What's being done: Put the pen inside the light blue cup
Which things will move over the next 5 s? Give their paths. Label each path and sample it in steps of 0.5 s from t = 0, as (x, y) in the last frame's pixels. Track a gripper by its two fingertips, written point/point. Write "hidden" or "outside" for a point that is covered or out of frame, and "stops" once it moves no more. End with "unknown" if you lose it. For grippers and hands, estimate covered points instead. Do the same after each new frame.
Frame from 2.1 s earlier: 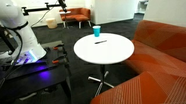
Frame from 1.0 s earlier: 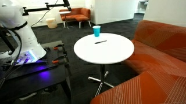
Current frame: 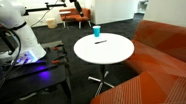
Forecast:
gripper: (83, 17)/(82, 15) (89, 22)/(86, 20) (91, 29)/(89, 26) (91, 29)/(89, 26) (94, 31)/(91, 28) (98, 34)/(95, 31) (101, 38)/(97, 34) (102, 40)/(99, 37) (103, 41)/(99, 38) (103, 43)/(100, 40) (103, 43)/(101, 41)

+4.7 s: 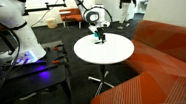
black pen: (101, 42) (101, 42) (101, 41) (102, 40) (102, 36) (103, 31) (101, 27) (100, 26) (100, 26) (101, 24) (101, 19)
gripper: (103, 43)/(100, 40) (103, 43)/(101, 41) (102, 42)/(102, 42) (103, 40)/(103, 40) (104, 36)/(103, 36) (104, 31)/(104, 30) (102, 27)/(102, 27) (101, 25)/(101, 25) (102, 26)/(101, 25) (102, 25)/(101, 25) (104, 18)/(103, 18)

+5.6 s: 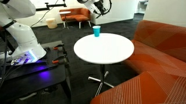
black pen: (102, 14) (101, 13) (100, 12) (99, 11) (99, 9) (98, 8) (95, 11) (92, 14) (92, 19) stops
gripper: (103, 14)/(103, 13) (102, 13)/(101, 12) (100, 13)/(100, 12) (101, 11)/(101, 10) (101, 8)/(101, 7) (99, 8)/(99, 7) (97, 10)/(96, 9) (93, 14)/(93, 13) (92, 18)/(91, 18) (93, 19)/(92, 19) (93, 19)/(92, 19)

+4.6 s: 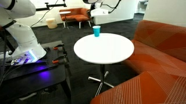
black pen: (92, 19) (92, 19) (91, 17) (90, 11) (91, 13) (91, 16) (92, 18) (93, 21) (94, 23) (94, 25) (95, 27)
gripper: (93, 19)/(92, 19) (92, 19)/(92, 19) (90, 15)/(90, 16) (90, 10)/(90, 10) (91, 11)/(90, 11) (91, 15)/(91, 16) (94, 16)/(93, 17) (94, 18)/(93, 18) (94, 21)/(93, 21) (96, 22)/(95, 22) (97, 24)/(96, 24)

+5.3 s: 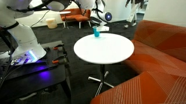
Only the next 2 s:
gripper: (98, 24)/(97, 24) (99, 25)/(98, 25) (99, 24)/(96, 24) (100, 19)/(93, 20) (97, 14)/(89, 14)

